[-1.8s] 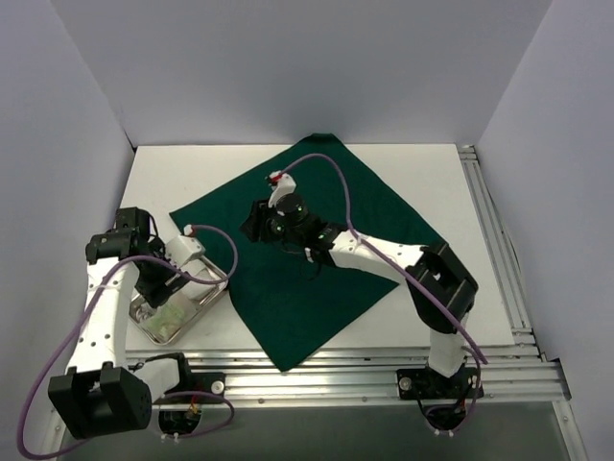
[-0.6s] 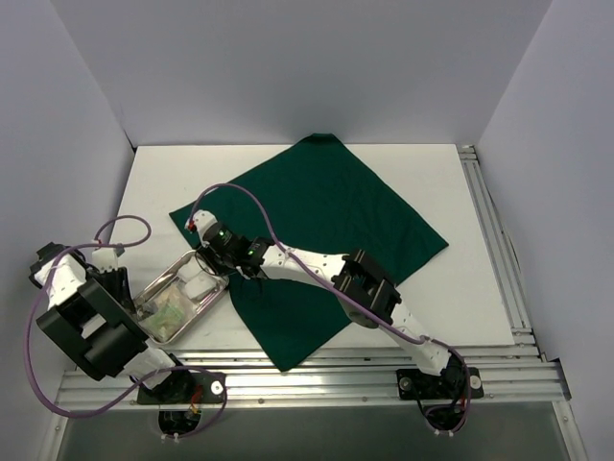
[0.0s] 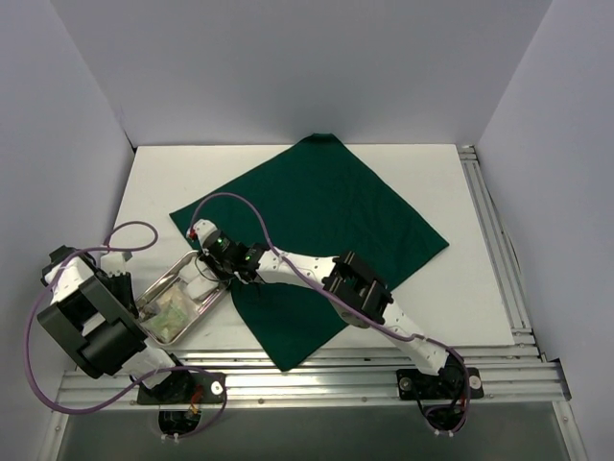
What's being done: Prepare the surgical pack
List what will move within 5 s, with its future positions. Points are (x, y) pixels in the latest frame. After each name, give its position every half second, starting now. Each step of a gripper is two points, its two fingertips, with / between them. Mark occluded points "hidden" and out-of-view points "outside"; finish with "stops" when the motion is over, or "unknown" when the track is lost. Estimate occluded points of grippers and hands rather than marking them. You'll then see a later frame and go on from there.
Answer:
steel tray of surgical supplies: (180, 299) (178, 299) (173, 306) (167, 315) (164, 314) (163, 313) (164, 313) (166, 313) (168, 313) (163, 311) (162, 300)
robot's left gripper: (135, 315)/(138, 315) (130, 313)/(133, 313) (124, 313)/(126, 313) (120, 317)/(121, 317) (116, 311)/(117, 311) (103, 305)/(112, 304) (119, 326)/(126, 325) (117, 330)/(125, 329) (123, 336)/(127, 335) (122, 335)/(124, 335) (110, 320)/(112, 319)
robot's right gripper: (214, 271)/(218, 267) (212, 272)/(214, 270) (201, 274)/(206, 270) (197, 280)/(202, 275) (198, 278)/(204, 272) (199, 275)/(205, 270) (202, 279)/(207, 275) (204, 286)/(209, 281) (205, 287)/(209, 283) (202, 287)/(206, 283) (195, 274)/(200, 271)

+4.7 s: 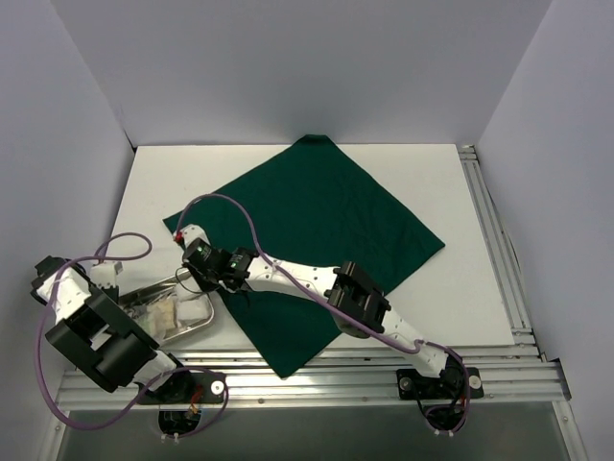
steel tray of surgical supplies: (161, 309) (162, 295) (185, 274) (213, 259) (254, 249) (290, 248) stops
robot's left gripper: (117, 331)/(119, 331) (116, 314)/(118, 314) (141, 280)/(142, 280) (171, 261)/(172, 261) (212, 249)/(214, 250) (219, 241)/(228, 245) (214, 237)/(225, 242) (178, 251)/(191, 253) (175, 255)/(188, 258) (171, 256)/(185, 259) (163, 266)/(177, 268)
robot's right gripper: (198, 284)/(203, 281) (199, 268)/(203, 266) (226, 255)/(230, 253) (254, 243)/(258, 242) (296, 240)/(300, 239) (324, 230)/(328, 230) (336, 236)/(339, 236) (338, 238)/(340, 239) (331, 237)/(333, 238) (306, 229)/(339, 233) (259, 361)/(274, 339)

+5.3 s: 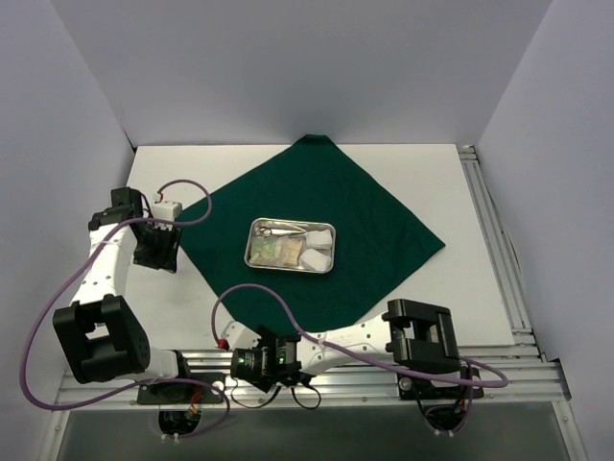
dark green surgical drape: (303, 247) (303, 247) (303, 247) (303, 247) (303, 247) (303, 247) (303, 246) (303, 246) (304, 236) (304, 223) (305, 216)
robot's left gripper: (161, 267)/(176, 270) (162, 270)/(177, 273) (164, 269)/(178, 272) (164, 269)/(179, 272) (165, 269)/(180, 272) (165, 269)/(180, 272) (165, 269)/(180, 272) (165, 268)/(180, 272) (168, 264)/(182, 268) (185, 240)/(198, 244) (205, 220)/(218, 225)
robot's right gripper: (262, 374)/(276, 350) (268, 370)/(277, 357) (269, 369)/(276, 359) (272, 357)/(274, 354) (277, 345)/(284, 335) (266, 361)/(274, 346) (269, 359)/(277, 346) (276, 349)/(277, 346) (280, 297)/(282, 294) (281, 220)/(283, 217) (290, 199)/(291, 197)

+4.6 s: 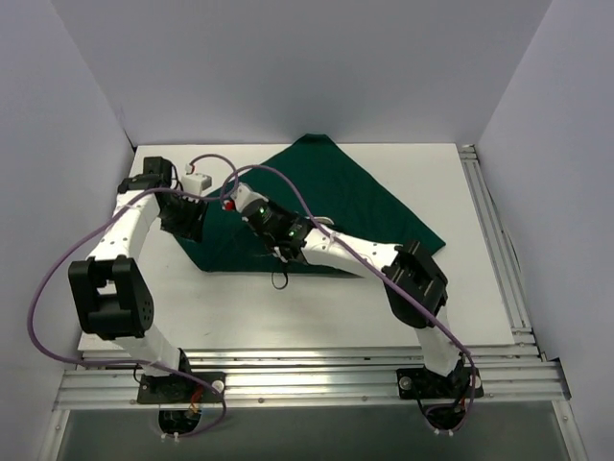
dark green surgical drape: (304, 221) (306, 215) (306, 211) (308, 212) (307, 214) (305, 217) (300, 226) (291, 240) (288, 242) stops
robot's left gripper: (188, 237)/(201, 241) (207, 217)/(219, 222) (215, 205)/(227, 211) (236, 191)/(249, 200) (226, 194)/(239, 201) (221, 224)/(229, 227) (211, 245)/(219, 248) (208, 234)/(220, 241) (219, 247)/(229, 253) (218, 266)/(227, 271) (219, 270)/(228, 275)
robot's right gripper: (282, 212)/(284, 209) (290, 199)/(292, 197) (294, 189)/(313, 175) (317, 174)/(340, 169) (298, 174)/(315, 170) (299, 191)/(301, 190) (291, 212)/(292, 211) (276, 236)/(277, 234) (318, 195)/(323, 193) (337, 267)/(340, 267) (337, 266)/(340, 265)

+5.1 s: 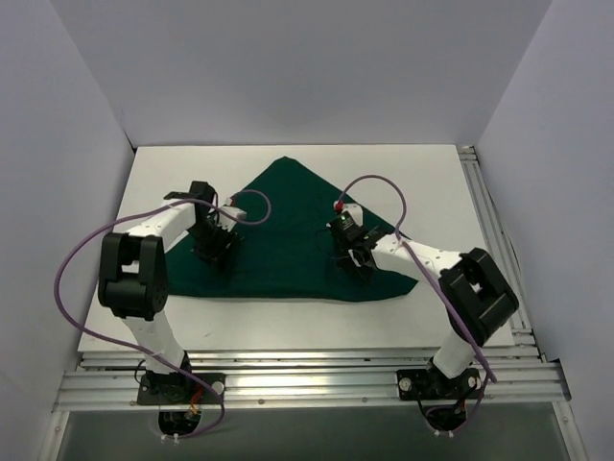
dark green surgical drape: (286, 244) (286, 244) (285, 244) (285, 244) (285, 244) (285, 244) (285, 244) (274, 241) (261, 241) (253, 241) (252, 241)
robot's left gripper: (213, 264)/(223, 270) (188, 285)/(200, 290) (183, 279)/(196, 284) (170, 291)/(183, 295) (162, 280)/(179, 284) (137, 266)/(158, 265) (176, 261)/(194, 264) (206, 277)/(221, 283) (209, 272)/(224, 278) (211, 267)/(226, 273) (211, 264)/(226, 270)
robot's right gripper: (342, 262)/(345, 262) (353, 288)/(356, 288) (355, 276)/(357, 276) (371, 290)/(373, 291) (376, 262)/(379, 262) (417, 248)/(438, 263) (416, 258)/(419, 260) (377, 227)/(380, 227) (268, 232)/(270, 232) (243, 236)/(245, 236) (238, 231)/(241, 231)

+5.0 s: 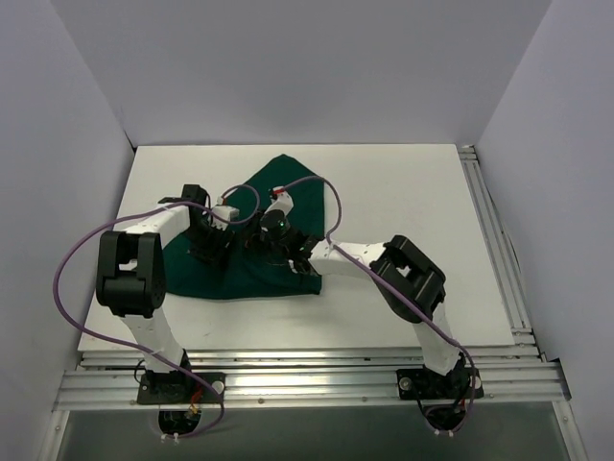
robot's left gripper: (211, 264)/(226, 270) (205, 258)/(221, 264) (183, 231)/(207, 240) (216, 236)/(232, 241) (227, 242)/(227, 242) (226, 243)/(226, 243) (217, 240)/(227, 245) (126, 247)/(155, 247) (130, 275)/(150, 272) (145, 270)/(145, 270) (156, 239)/(156, 239)
robot's right gripper: (237, 235)/(239, 235) (226, 242)/(239, 243) (211, 234)/(228, 230) (293, 266)/(296, 265) (303, 280)/(305, 280) (306, 276)/(308, 275) (305, 283)/(308, 283) (289, 255)/(293, 253) (290, 255)/(294, 254) (293, 254)/(297, 252) (319, 241)/(327, 240)

